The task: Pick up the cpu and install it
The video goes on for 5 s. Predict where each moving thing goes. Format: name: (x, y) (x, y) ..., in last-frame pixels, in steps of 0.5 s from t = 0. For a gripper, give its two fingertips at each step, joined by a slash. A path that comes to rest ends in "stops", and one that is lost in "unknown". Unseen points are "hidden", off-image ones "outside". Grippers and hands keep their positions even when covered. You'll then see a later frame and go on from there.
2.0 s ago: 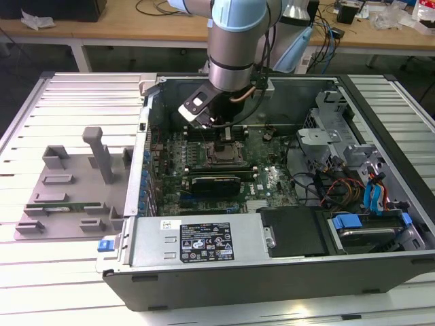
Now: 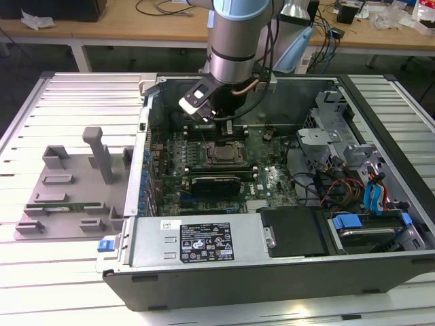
gripper: (220, 145)/(220, 144) (220, 143)/(220, 143) (220, 141)/(220, 141) (220, 139)/(220, 138) (220, 137)/(220, 136) (221, 134)/(220, 134) (221, 132)/(221, 132) (221, 128)/(221, 128) stops

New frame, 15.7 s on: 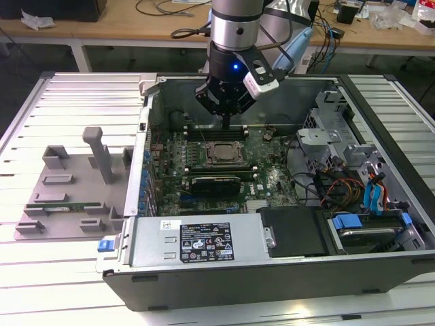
gripper: (225, 128)/(225, 128) (225, 127)/(225, 128) (221, 128)/(221, 128) (217, 128)/(217, 128) (207, 128)/(207, 128) (203, 127)/(203, 127) (199, 126)/(198, 126) (195, 125)/(195, 125) (191, 123)/(190, 123) stops

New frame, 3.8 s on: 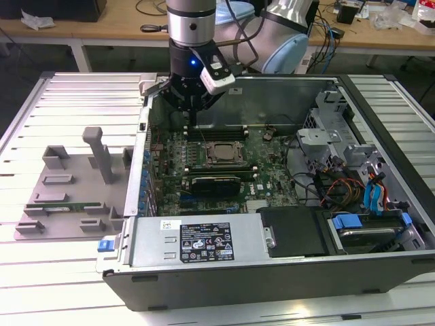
thin metal CPU socket lever: (203, 135) (203, 135) (203, 135) (203, 135) (204, 135) (205, 134) (207, 134) (214, 136) (217, 136) stops
gripper: (192, 123)/(192, 123) (189, 123)/(189, 123) (190, 123)/(190, 123) (193, 123)/(193, 123) (196, 123)/(196, 123) (199, 123)/(199, 123) (203, 123)/(203, 123) (205, 123)/(205, 123) (208, 123)/(208, 123) stops

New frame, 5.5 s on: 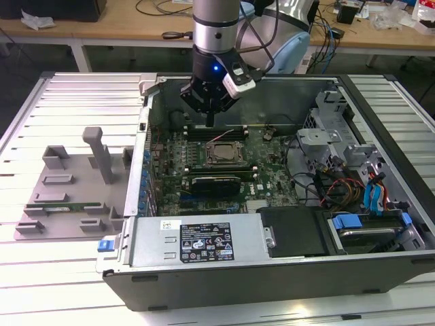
gripper: (210, 125)/(210, 125) (210, 128)/(210, 128) (214, 132)/(214, 132) (215, 135)/(215, 135) (215, 135)/(215, 135) (217, 135)/(216, 135) (219, 136)/(219, 136) (224, 136)/(223, 136) (228, 139)/(228, 139) stops

